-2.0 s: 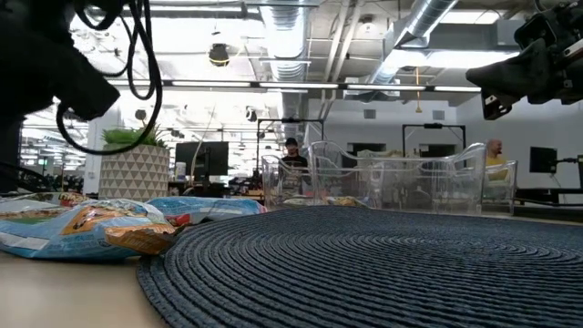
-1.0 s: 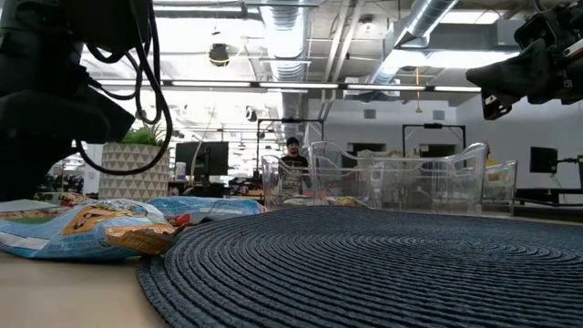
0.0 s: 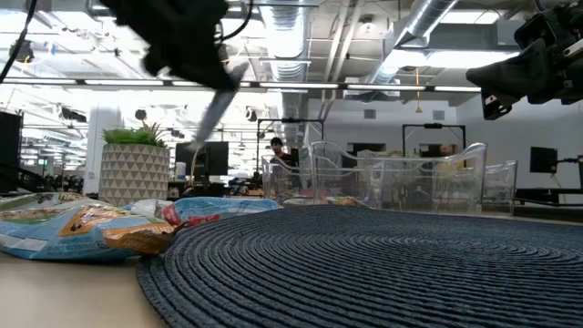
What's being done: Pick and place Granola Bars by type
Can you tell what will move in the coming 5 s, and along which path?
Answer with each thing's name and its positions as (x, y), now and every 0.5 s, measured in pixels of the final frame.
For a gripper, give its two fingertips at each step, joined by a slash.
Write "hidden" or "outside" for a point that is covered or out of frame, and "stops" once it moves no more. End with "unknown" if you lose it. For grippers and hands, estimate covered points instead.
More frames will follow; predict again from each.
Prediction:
light blue granola bar: (217, 108) (302, 108) (341, 113) (330, 137) (355, 160) (381, 183) (406, 207) stops
silver granola bar: (146, 209) (146, 209) (146, 209) (146, 209) (146, 209) (146, 209) (146, 209) (145, 209) (139, 209) (147, 199) (230, 140)
silver granola bar: hidden hidden hidden hidden hidden hidden hidden hidden (115, 193) (96, 202) (96, 202)
blue and red granola bar: (220, 210) (220, 210) (220, 210) (220, 210) (220, 210) (220, 210) (220, 210) (223, 210) (230, 211) stops
robot's left gripper: (229, 91)/(236, 89) (310, 87)/(315, 87) (349, 93)/(349, 97) (336, 118)/(336, 121) (329, 115)/(334, 121) (291, 99)/(289, 98) (150, 153)/(146, 143) (120, 180)/(127, 178) (121, 223)/(128, 229) (127, 218)/(129, 221) (221, 119)/(223, 117)

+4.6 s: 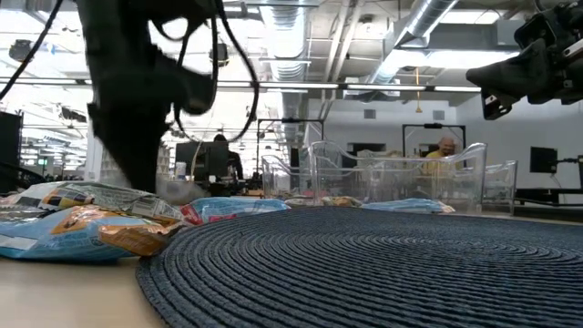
silver granola bar: (157, 193) (257, 120) (334, 76) (349, 110) (364, 145) (360, 188) (357, 202) stops
robot's left gripper: (142, 198)/(144, 199) (259, 92)/(262, 90) (344, 73)/(346, 72) (367, 109)/(368, 110) (361, 136)/(364, 140) (361, 134)/(367, 141) (311, 109)/(313, 109) (214, 114)/(213, 106) (120, 146)/(135, 142) (91, 214)/(112, 214) (101, 219)/(113, 220)

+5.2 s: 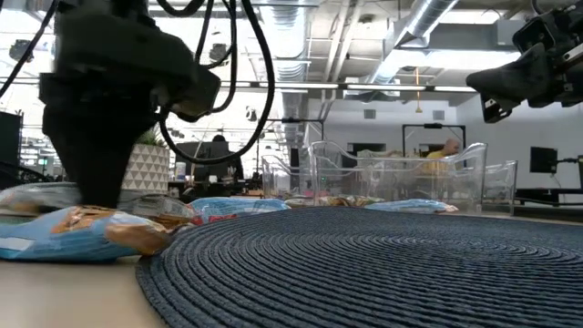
silver granola bar: (98, 202) (148, 136) (330, 68) (363, 105) (361, 169) (364, 198) stops
blue and orange granola bar: (76, 234) (76, 234) (76, 234) (76, 234) (76, 234) (76, 234) (75, 234) (75, 234) (92, 217) (181, 133) (270, 48)
dark blue woven placemat: (401, 251) (401, 251) (401, 251) (401, 251) (401, 251) (401, 251) (401, 251) (401, 251) (402, 251) (409, 251) (416, 251)
robot's left gripper: (92, 220)/(96, 221) (148, 149)/(145, 147) (326, 77)/(327, 76) (359, 111)/(360, 111) (354, 128)/(358, 131) (366, 97)/(368, 102) (247, 100)/(213, 94) (126, 135)/(60, 126) (61, 247)/outside (57, 255)/(32, 261) (271, 45)/(269, 43)

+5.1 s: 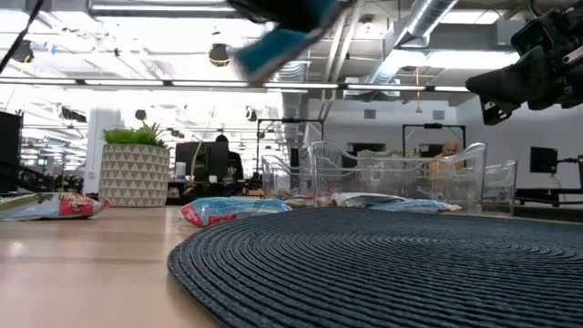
blue and orange granola bar: (294, 36) (332, 83) (363, 131) (366, 183) (366, 192) stops
green and red granola bar: hidden hidden hidden hidden hidden hidden hidden hidden hidden (77, 194) (262, 110)
robot's left gripper: (313, 31)/(313, 29) (372, 89)/(373, 89) (365, 127)/(366, 129) (358, 120)/(363, 128) (314, 99)/(308, 103) (172, 131)/(150, 126) outside outside outside (9, 210)/(4, 211) (264, 105)/(264, 105)

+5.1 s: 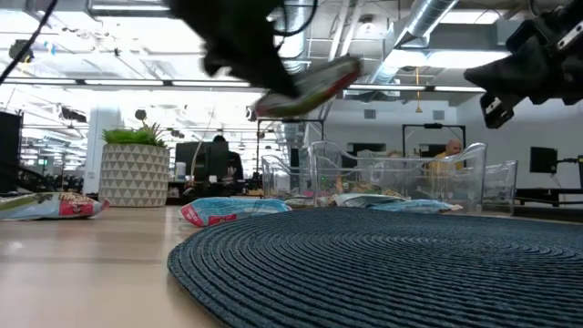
green and red granola bar: (308, 88) (330, 69) (352, 50) (374, 30) (375, 37) (381, 52) (408, 103) (430, 141) (428, 172) (421, 197) (421, 197)
robot's left gripper: (295, 94)/(295, 94) (361, 58)/(361, 58) (372, 26)/(372, 26) (371, 30)/(371, 29) (372, 29)/(372, 29) (359, 49)/(366, 43) (353, 75)/(365, 61) (312, 124)/(319, 117) (268, 147)/(275, 146) (240, 177)/(246, 176) (220, 218)/(224, 223)
robot's right gripper: (465, 79)/(465, 79) (451, 50)/(451, 50) (424, 30)/(420, 42) (391, 5)/(387, 27) (371, 14)/(371, 26) (369, 40)/(370, 43) (401, 100)/(404, 100) (425, 128)/(429, 128) (422, 135)/(440, 136) (412, 131)/(431, 134) (407, 122)/(424, 126)

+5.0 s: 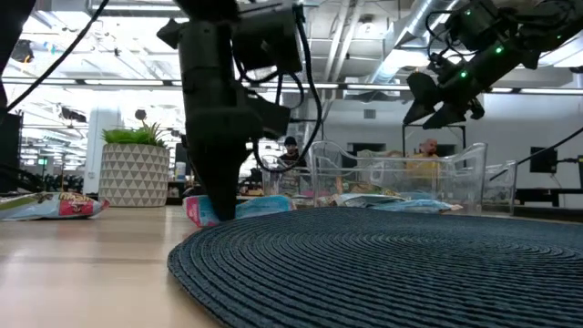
blue and red granola bar: (238, 210) (244, 190) (279, 104) (331, 20) (348, 11) (347, 18) (359, 55) (395, 125) (428, 155) (425, 171) (423, 188)
robot's left gripper: (220, 218)/(224, 223) (229, 207)/(229, 208) (282, 100)/(282, 100) (337, 28)/(337, 27) (352, 15)/(352, 15) (350, 19)/(351, 18) (328, 62)/(341, 48) (278, 113)/(289, 104) (213, 136)/(215, 132) (180, 139)/(179, 138) (92, 151)/(82, 152)
robot's right gripper: (407, 122)/(424, 126) (398, 107)/(412, 113) (392, 63)/(399, 83) (374, 10)/(371, 40) outside/(352, 26) outside/(345, 12) (346, 53)/(347, 56) (388, 116)/(390, 116) (420, 141)/(422, 140) (407, 142)/(421, 142) (382, 128)/(396, 134)

